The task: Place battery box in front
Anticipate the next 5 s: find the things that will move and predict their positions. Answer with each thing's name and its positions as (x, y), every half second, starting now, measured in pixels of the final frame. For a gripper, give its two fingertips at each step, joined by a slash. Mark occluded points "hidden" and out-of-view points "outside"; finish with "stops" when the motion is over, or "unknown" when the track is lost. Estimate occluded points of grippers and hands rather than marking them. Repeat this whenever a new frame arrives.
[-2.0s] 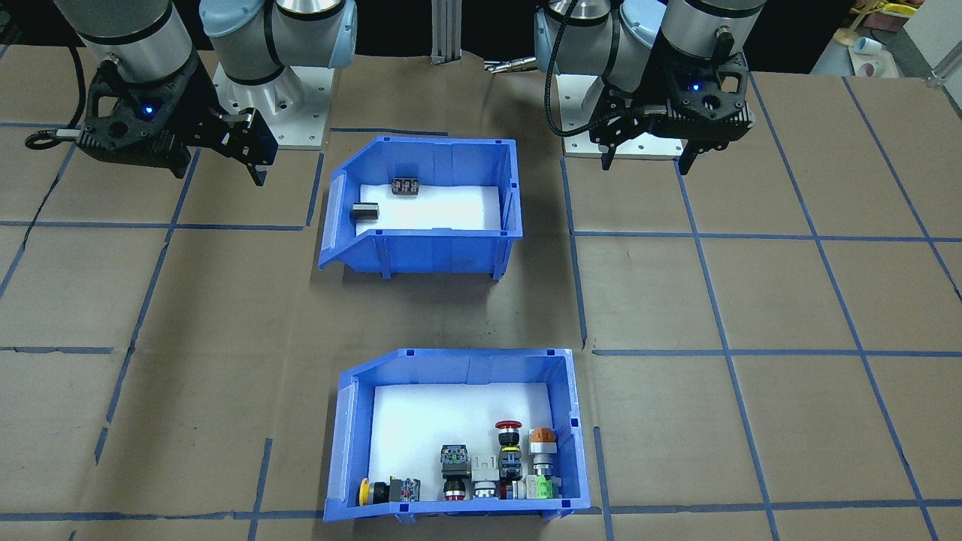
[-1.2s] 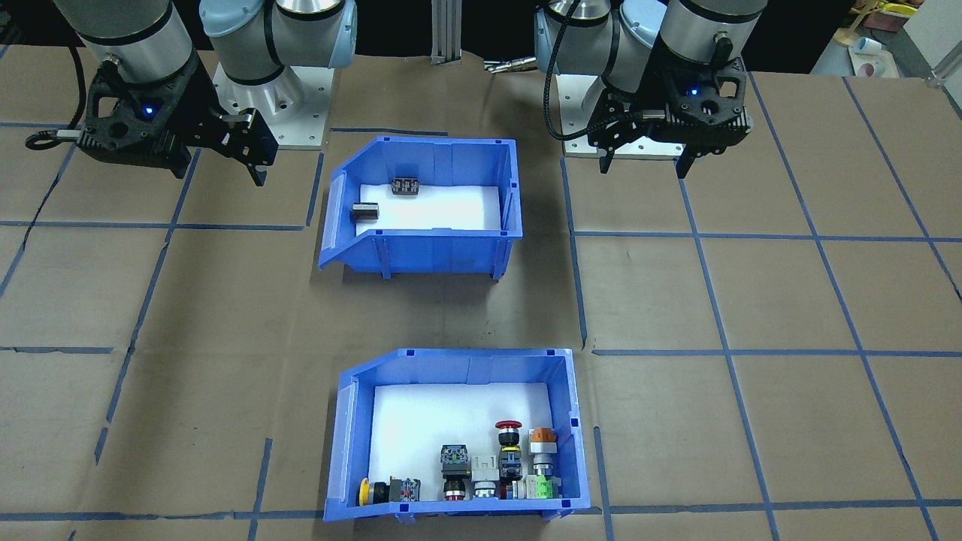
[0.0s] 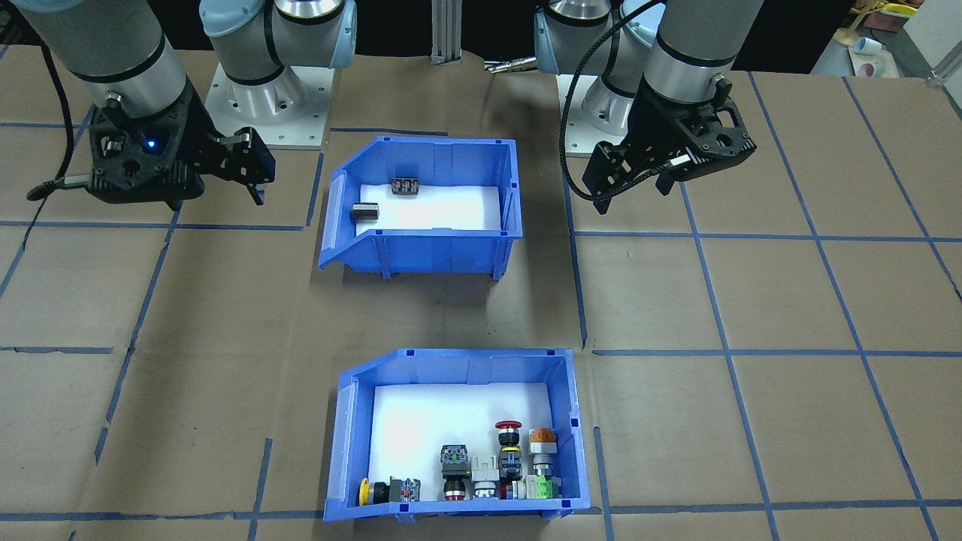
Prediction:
blue bin with batteries: (424, 207) (424, 207) (424, 207) (424, 207) (424, 207) (424, 207) (424, 207) (424, 207) (423, 210) (422, 212) (437, 225)
blue bin with push buttons: (457, 436) (457, 436) (457, 436) (457, 436) (457, 436) (457, 436) (457, 436) (457, 439) (425, 451) (311, 458) (187, 445)
left gripper: (176, 210)/(260, 203) (225, 278)/(278, 265) (278, 343)/(301, 324) (364, 375)/(375, 351) (424, 393)/(428, 368) (454, 396)/(456, 375) (483, 399)/(484, 381) (490, 396)/(490, 381) (453, 398)/(454, 385) (326, 403)/(331, 389) (178, 391)/(185, 377)
right gripper: (601, 212)/(664, 194) (555, 188)/(594, 165) (511, 165)/(527, 138) (494, 156)/(504, 132) (478, 153)/(485, 131) (466, 154)/(470, 136) (453, 156)/(455, 141) (447, 158)/(449, 148) (446, 165)/(448, 156) (441, 173)/(443, 163) (453, 187)/(454, 176)

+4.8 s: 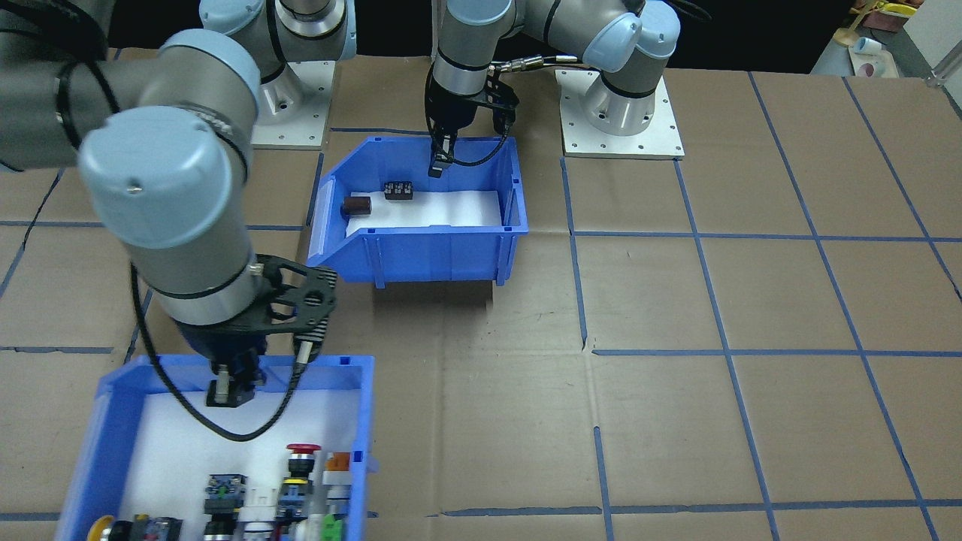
blue bin with batteries: (421, 212) (456, 240) (487, 272) (473, 339) (459, 405) (444, 442) (428, 461) stops
blue bin with push buttons: (219, 458) (147, 429) (82, 401) (93, 376) (104, 352) (122, 320) (143, 286) (179, 260) (220, 236) (314, 232) (377, 231)
left gripper: (224, 404)/(231, 391) (122, 374)/(129, 362) (30, 345)/(38, 333) (48, 324)/(55, 312) (66, 302)/(72, 292) (88, 271)/(94, 261) (114, 233)/(119, 224) (163, 205)/(167, 197) (217, 180)/(220, 173) (325, 179)/(326, 171) (393, 180)/(393, 171)
right gripper: (436, 176)/(437, 165) (473, 200)/(474, 190) (506, 228)/(507, 218) (495, 296)/(496, 285) (483, 363)/(485, 351) (468, 399)/(470, 386) (451, 416)/(452, 403) (456, 418)/(457, 396) (463, 409)/(469, 382) (502, 292)/(551, 280) (532, 207)/(606, 207)

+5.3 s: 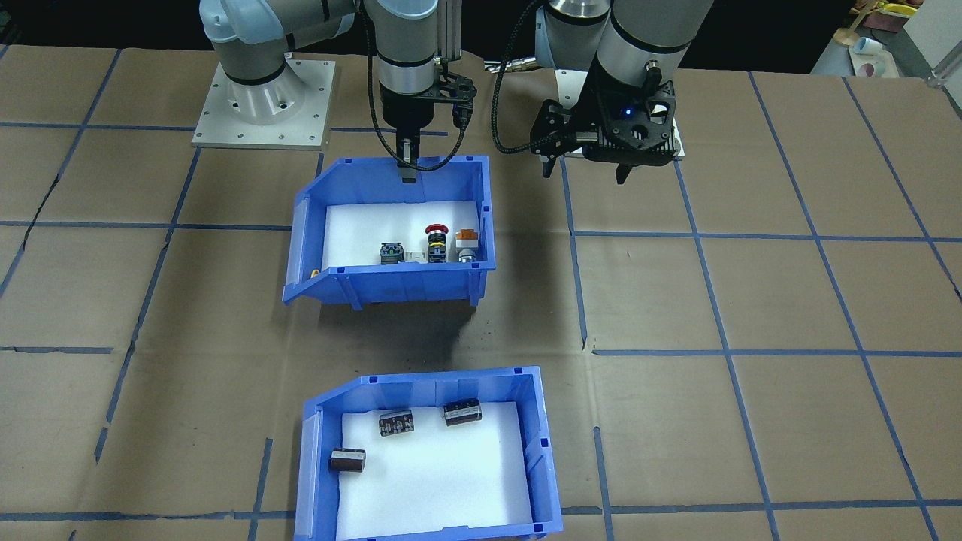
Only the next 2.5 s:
left gripper: (407, 182)/(407, 173) (401, 186)/(401, 170) (394, 190)/(395, 168) (355, 198)/(371, 177) (289, 208)/(331, 197) (224, 218)/(292, 217)
right gripper: (546, 176)/(621, 183) (568, 180)/(643, 185) (591, 183)/(666, 187) (602, 185)/(677, 188) stops

